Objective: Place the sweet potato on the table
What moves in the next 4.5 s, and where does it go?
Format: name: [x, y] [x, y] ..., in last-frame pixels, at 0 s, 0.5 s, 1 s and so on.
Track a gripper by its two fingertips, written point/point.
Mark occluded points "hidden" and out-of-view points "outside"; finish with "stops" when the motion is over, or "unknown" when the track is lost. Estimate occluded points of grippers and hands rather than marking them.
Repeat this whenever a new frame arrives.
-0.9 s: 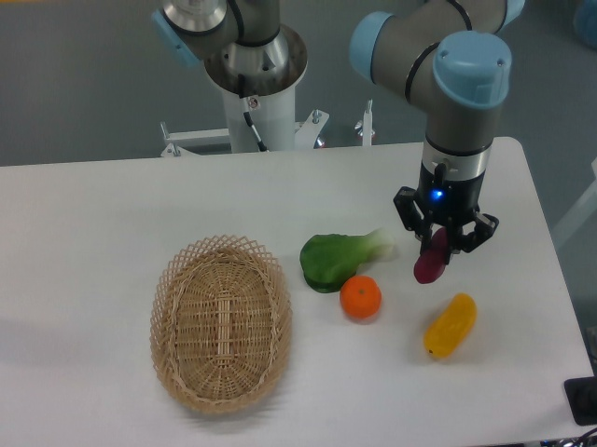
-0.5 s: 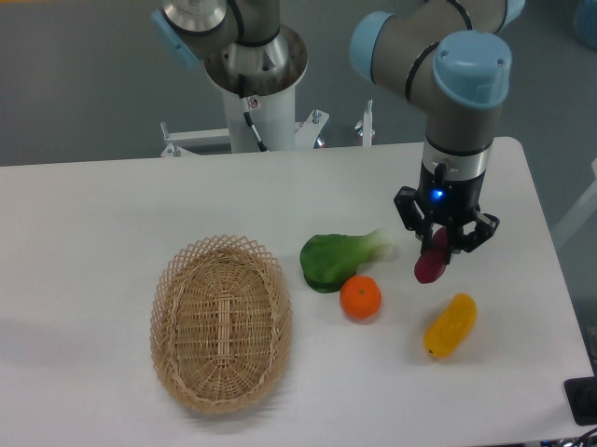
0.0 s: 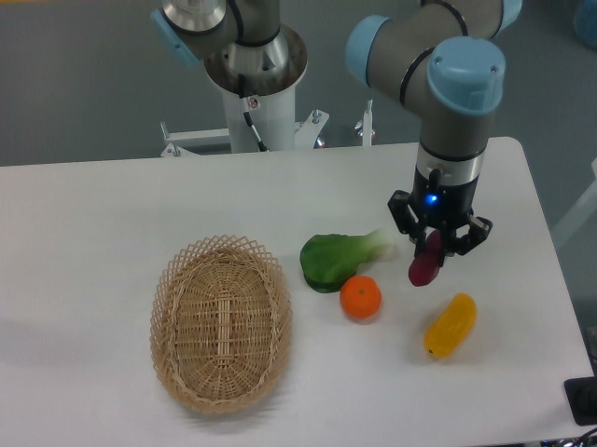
purple sweet potato: [428, 256] [394, 301] [365, 344] [343, 359] [337, 360] stops
gripper: [439, 259]/[423, 253] [404, 296]/[388, 291] [373, 351]/[358, 347] [350, 362]/[336, 358] [343, 364]/[329, 360] [364, 367]/[314, 353] [394, 363]/[333, 353] [464, 303]/[398, 292] [502, 229]/[446, 201] [532, 198]/[480, 168]

